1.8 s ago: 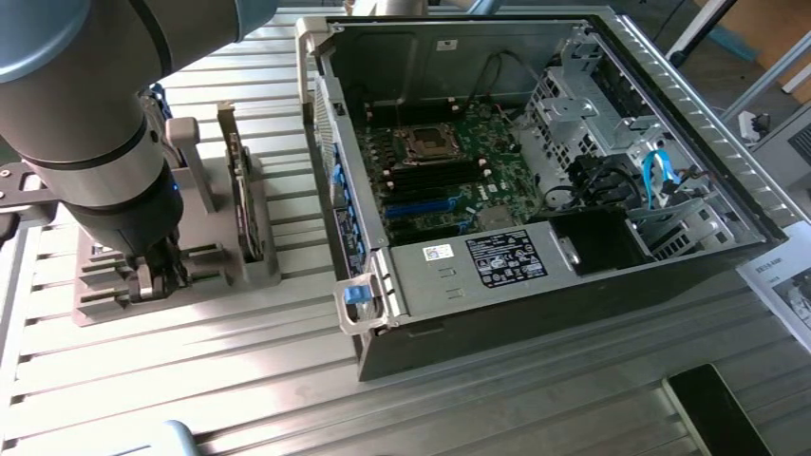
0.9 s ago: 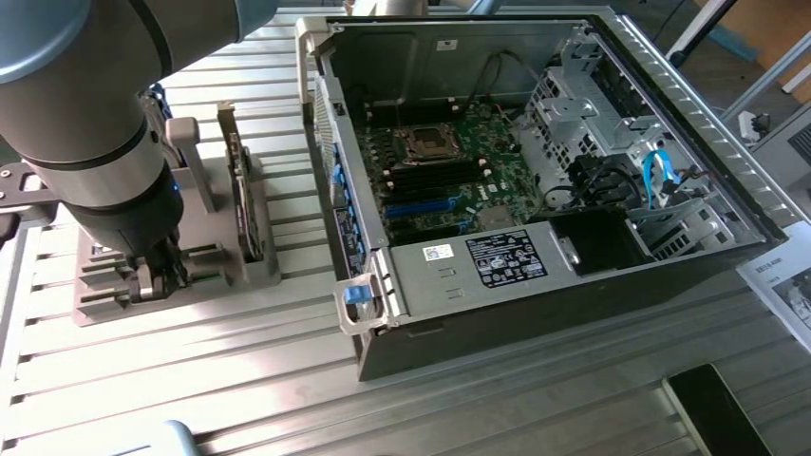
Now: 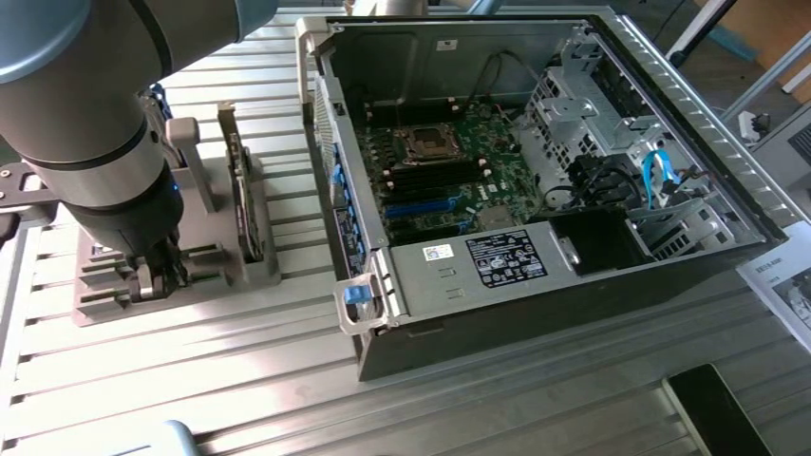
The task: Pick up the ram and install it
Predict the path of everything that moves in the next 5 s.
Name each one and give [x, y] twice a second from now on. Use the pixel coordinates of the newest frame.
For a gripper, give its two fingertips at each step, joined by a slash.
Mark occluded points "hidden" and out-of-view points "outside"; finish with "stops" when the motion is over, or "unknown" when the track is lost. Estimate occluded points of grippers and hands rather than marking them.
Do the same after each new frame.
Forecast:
green RAM stick: [152, 288] [151, 287] [150, 286] [150, 285] [148, 283] [146, 280] [143, 276] [140, 273] [137, 269] [134, 265] [130, 262]
robot gripper: [181, 282]/[180, 277] [180, 282]/[179, 277] [180, 280]/[178, 275] [179, 279]/[177, 274] [177, 276]/[176, 271] [175, 274]/[174, 269] [172, 271]/[171, 266] [170, 268]/[168, 263] [167, 265]/[166, 260] [165, 262]/[163, 257] [162, 257]/[160, 252]

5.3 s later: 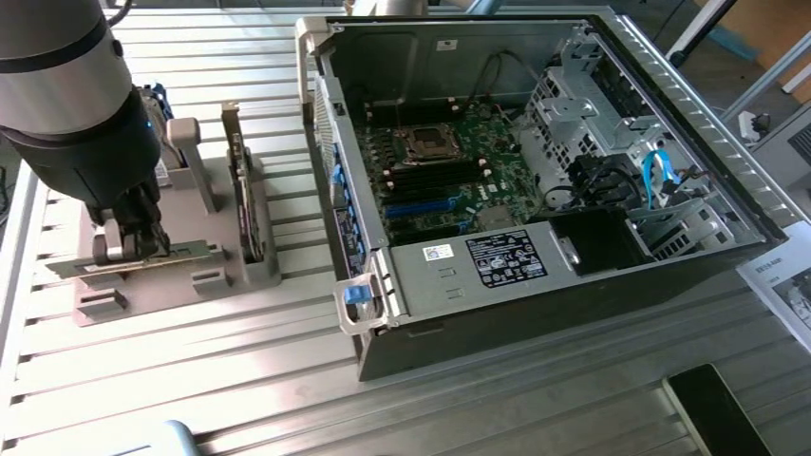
green RAM stick: [128, 260] [123, 255] [119, 250] [115, 244] [111, 238] [106, 233] [102, 228] [97, 222] [93, 216] [88, 210] [85, 205]
robot gripper: [160, 255]/[158, 250] [155, 250]/[153, 244] [151, 245]/[150, 240] [147, 241]/[146, 236] [143, 234]/[141, 229] [138, 229]/[137, 224] [133, 223]/[132, 218] [129, 217]/[128, 211] [124, 210]/[124, 204] [120, 204]/[120, 198] [116, 199]/[116, 193]

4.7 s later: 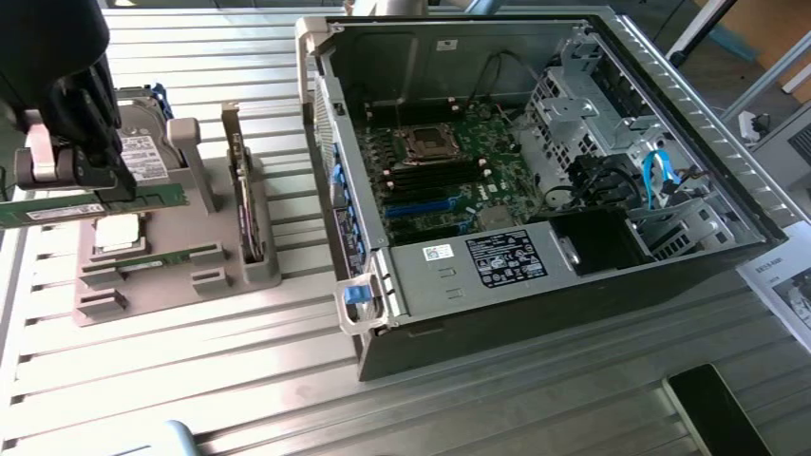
green RAM stick: [86, 208] [84, 204] [81, 200] [79, 196] [77, 194] [79, 194] [89, 193] [105, 190] [123, 187] [143, 185] [161, 182]
robot gripper: [118, 201]/[118, 195] [115, 198]/[115, 191] [113, 194]/[113, 187] [110, 190]/[110, 183] [109, 187]/[109, 181] [111, 187]/[111, 181] [123, 185]/[123, 179] [141, 183]/[141, 177] [161, 181]/[161, 174] [179, 179]/[179, 173] [195, 177]/[195, 171]

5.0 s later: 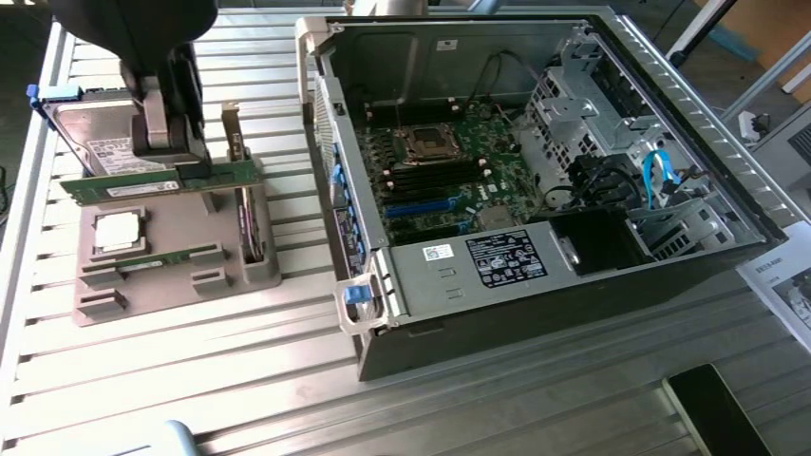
green RAM stick: [161, 182] [174, 181] [188, 179] [205, 177] [221, 176] [237, 174] [255, 172] [277, 171] [295, 168] [314, 166] [332, 164]
robot gripper: [195, 177]/[195, 171] [210, 176]/[210, 169] [225, 174]/[225, 168] [239, 172]/[239, 166] [256, 171]/[256, 164] [273, 169]/[273, 163] [291, 167]/[291, 160] [311, 165]/[311, 158] [329, 163]/[329, 156] [347, 161]/[347, 154] [364, 159]/[364, 152]

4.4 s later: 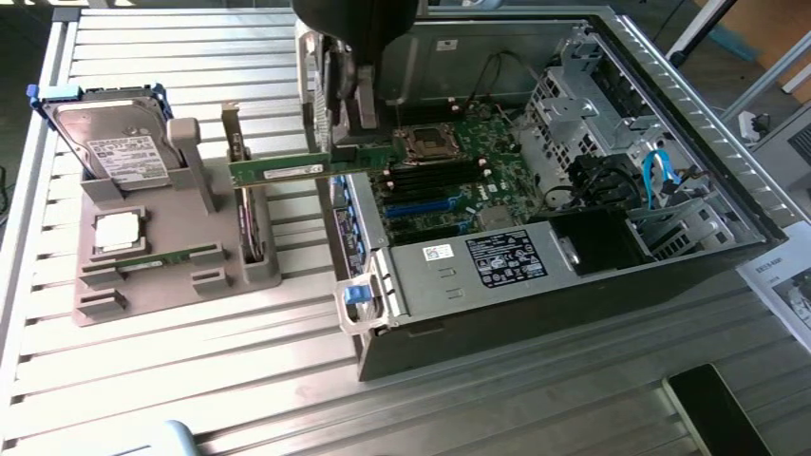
green RAM stick: [310, 166] [328, 164] [346, 162] [364, 160] [386, 158] [405, 156] [421, 154] [436, 152] [449, 151] [461, 150] [472, 149]
robot gripper: [343, 161]/[343, 155] [360, 159]/[360, 153] [377, 157]/[377, 151] [394, 155]/[394, 149] [417, 153]/[417, 146] [434, 151]/[434, 144] [449, 149]/[449, 142] [462, 147]/[462, 141] [476, 146]/[476, 140] [489, 145]/[489, 139] [499, 144]/[499, 138]

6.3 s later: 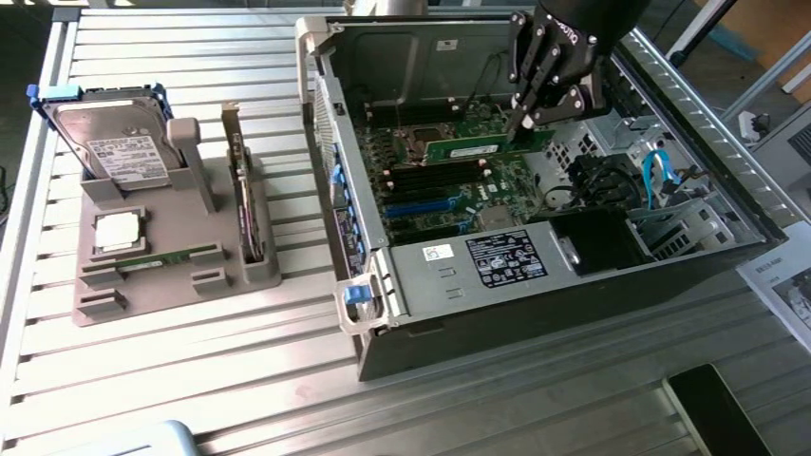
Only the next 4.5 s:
green RAM stick: [489, 148] [492, 147] [494, 147] [494, 146] [493, 143] [490, 139] [488, 135] [486, 131] [484, 127] [483, 125]
robot gripper: [516, 142]/[516, 136] [519, 142]/[519, 136] [521, 142]/[521, 135] [521, 141]/[521, 134] [519, 137]/[519, 131] [516, 133]/[516, 127] [514, 129]/[514, 123] [512, 126]/[512, 119] stops

